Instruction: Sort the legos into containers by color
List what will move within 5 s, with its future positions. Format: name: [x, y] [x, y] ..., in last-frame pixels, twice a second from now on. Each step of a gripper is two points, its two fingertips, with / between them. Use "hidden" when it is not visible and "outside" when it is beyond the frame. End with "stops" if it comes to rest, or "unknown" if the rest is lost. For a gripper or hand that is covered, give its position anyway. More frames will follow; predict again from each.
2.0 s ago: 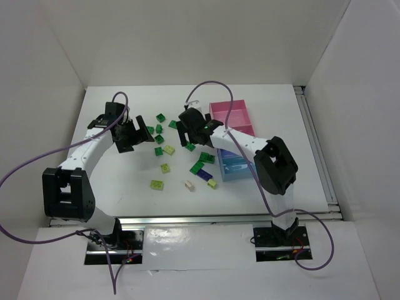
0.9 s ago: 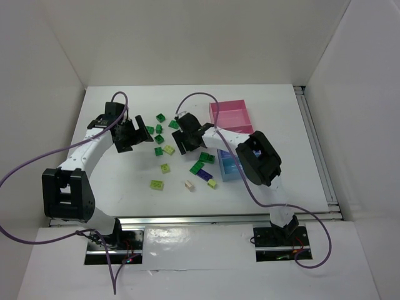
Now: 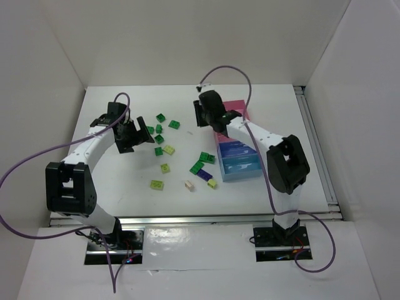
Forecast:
small lime brick: [212, 183] [212, 183] [212, 183] [212, 183] [213, 184] hidden hidden hidden [226, 139] stops
robot's right gripper: [199, 119]/[205, 117] [214, 112]/[227, 113] [192, 133]/[201, 131] [197, 163]/[210, 157] [209, 184]/[220, 178] [211, 184]/[215, 181] [223, 151]/[228, 150] [232, 132]/[236, 132] [222, 132]/[234, 132] [185, 177]/[198, 168] [187, 189]/[191, 185]

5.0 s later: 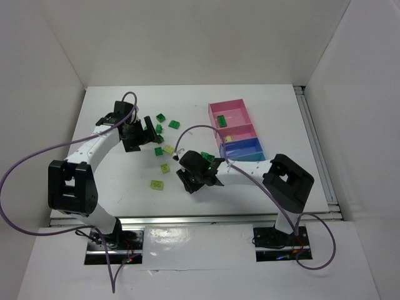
robot's right gripper: [187, 189]/[191, 185] [208, 147]/[213, 146] [230, 144]/[241, 144] [210, 155]/[222, 151] [202, 178]/[215, 171] [202, 174]/[208, 170] [237, 161]/[244, 160] [237, 162]/[250, 162] [197, 164]/[213, 161] [184, 176]/[200, 171] [177, 163]/[192, 160]

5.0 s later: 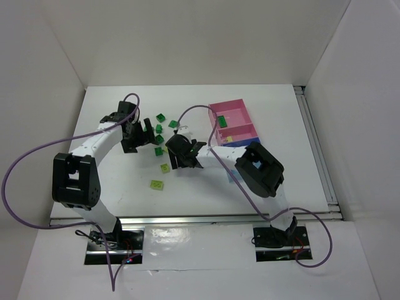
pink and blue compartment tray: [238, 141] [238, 141] [238, 141] [238, 141] [238, 141] [238, 141] [236, 141] [232, 141] [229, 142] stops
green rectangular brick: [222, 121] [222, 121] [222, 121] [222, 121] [222, 121] [222, 121] [220, 122] [213, 125] [207, 128] [205, 129] hidden
small lime brick: [229, 139] [229, 139] [229, 139] [229, 139] [229, 139] [229, 139] [228, 139] [225, 141] [221, 143] [220, 144] hidden
long green brick: hidden [184, 157] [189, 156] [214, 129] [221, 120] [220, 120] [218, 121] [211, 123] [205, 125] stops
small green brick: [159, 139] [159, 139] [159, 139] [159, 139] [159, 139] [160, 138] [161, 137] hidden hidden [205, 126] hidden
robot's left gripper: [137, 151]/[155, 144] [137, 151]/[155, 144] [141, 145]/[159, 138] [149, 137]/[166, 132] [153, 140]/[167, 137] [159, 140]/[163, 139] [159, 133]/[163, 132] [158, 123]/[162, 122] [180, 115]/[184, 114] [199, 124]/[216, 121] [154, 120]/[172, 116]
robot's right gripper: [177, 163]/[192, 160] [179, 154]/[191, 152] [184, 153]/[190, 151] [217, 116]/[224, 116] [215, 109]/[231, 110] [226, 107]/[241, 109] [209, 109]/[221, 111] [188, 128]/[197, 128] [218, 109]/[234, 109] [227, 134]/[244, 135] [199, 150]/[215, 146]

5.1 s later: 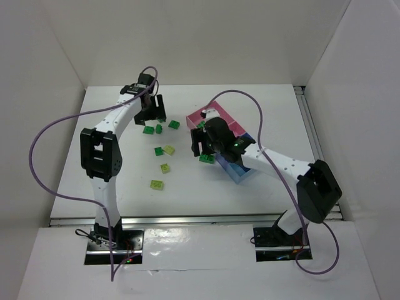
small green rounded brick: [159, 129] [159, 129] [159, 129] [161, 128] [160, 121] [168, 122] hidden hidden [221, 127] stops
green square brick: [204, 157] [204, 157] hidden hidden hidden hidden hidden hidden [196, 154] stops
small green brick: [211, 159] [210, 160] [209, 161] hidden hidden hidden hidden hidden [204, 170] hidden hidden
robot's left gripper: [146, 124]/[163, 121] [151, 129]/[165, 128] [156, 130]/[164, 130] [160, 131]/[163, 131] [159, 123]/[162, 122] [168, 123]/[171, 123] [202, 112]/[204, 111] [201, 118]/[212, 113] [183, 103]/[196, 97] [164, 123]/[179, 118] [164, 139]/[180, 137]
robot's right gripper: [192, 148]/[208, 144] [190, 158]/[204, 156] [194, 158]/[208, 158] [195, 156]/[205, 155] [184, 165]/[195, 162] [187, 165]/[202, 161] [187, 171]/[205, 166] [189, 164]/[205, 160] [194, 154]/[210, 152] [197, 170]/[210, 167] [200, 161]/[207, 160]

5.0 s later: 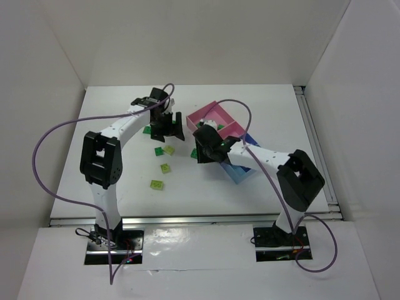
green square brick: [196, 154] [196, 154] [195, 154] [194, 151] [203, 130] [214, 116] [217, 117] [217, 117] [217, 117] hidden hidden
lime square brick: [165, 168] [165, 168] [165, 168] [165, 168] [165, 168] [165, 168] [165, 168] [165, 168] hidden hidden [216, 146]
lime rectangular brick: [157, 185] [157, 185] [157, 185] [157, 185] [157, 185] [157, 185] [157, 185] [157, 185] [157, 185] [158, 184] [165, 180]
robot's left gripper: [165, 141]/[182, 139] [175, 148]/[192, 148] [190, 150]/[203, 152] [190, 153]/[195, 154] [199, 110]/[208, 110] [175, 123]/[189, 122] [130, 169]/[146, 162] [132, 187]/[148, 176] [143, 190]/[158, 181] [152, 184]/[167, 177] [160, 179]/[167, 176]
robot's right gripper: [200, 158]/[207, 157] [207, 117]/[222, 119] [224, 106]/[240, 110] [243, 110]/[257, 115] [240, 120]/[254, 124] [214, 137]/[229, 137] [166, 171]/[181, 163] [159, 171]/[169, 166] [186, 153]/[194, 151] [216, 137]/[223, 136] [213, 132]/[230, 132]

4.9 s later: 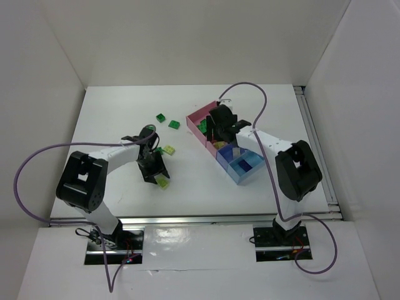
lime rectangular brick: [162, 182] [171, 174] [196, 144] [222, 141] [223, 141] hidden hidden hidden [222, 142] stops
pale lime square brick: [169, 150] [169, 150] [169, 150] [169, 150] [169, 150] [169, 150] hidden hidden hidden [219, 143] [219, 143]
small green brick: [159, 151] hidden [159, 151] [159, 151] [159, 151] [159, 151] [159, 151] [153, 153] [155, 149] [177, 127] [214, 122]
robot's left gripper: [157, 183]/[167, 178] [167, 171]/[172, 169] [189, 142]/[194, 141] [213, 129]/[226, 125] [163, 134]/[177, 129] [134, 156]/[149, 148] [137, 156]/[151, 149] [140, 157]/[155, 150] [149, 156]/[152, 155] [178, 125]/[182, 124] [197, 121]/[212, 115]
robot's right gripper: [212, 136]/[228, 135] [227, 119]/[245, 121] [242, 123]/[260, 127] [250, 124]/[268, 129] [214, 132]/[230, 131] [168, 147]/[181, 138] [165, 155]/[173, 148] [183, 143]/[189, 139] [218, 134]/[225, 133] [218, 135]/[235, 133] [243, 131]/[262, 135]

